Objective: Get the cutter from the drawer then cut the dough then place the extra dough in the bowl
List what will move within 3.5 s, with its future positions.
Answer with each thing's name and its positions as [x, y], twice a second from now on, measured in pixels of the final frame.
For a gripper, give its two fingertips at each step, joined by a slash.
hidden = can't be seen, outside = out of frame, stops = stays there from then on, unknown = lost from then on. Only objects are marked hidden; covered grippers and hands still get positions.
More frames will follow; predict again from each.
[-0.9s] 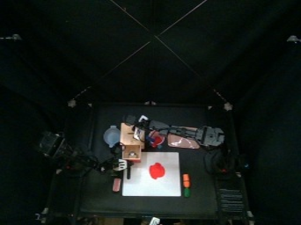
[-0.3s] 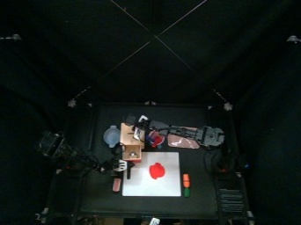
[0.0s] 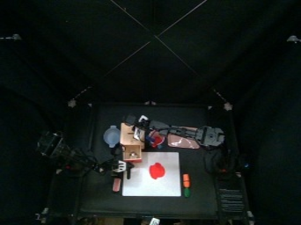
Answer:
metal cookie cutter: [133, 155] [133, 155] [133, 155] [133, 155] [133, 155] [133, 155] [133, 152] [141, 173]
left gripper: [135, 166]/[132, 163] [129, 172]/[129, 167] [118, 172]/[119, 162] [118, 171]/[119, 160] [118, 169]/[118, 159] [118, 169]/[118, 159] [118, 168]/[119, 159] [122, 162]/[122, 160]
right gripper: [132, 130]/[133, 128] [132, 129]/[133, 127] [132, 153]/[132, 148] [132, 154]/[132, 150] [132, 156]/[132, 151] [131, 155]/[131, 153] [133, 152]/[133, 149] [140, 172]/[140, 170]

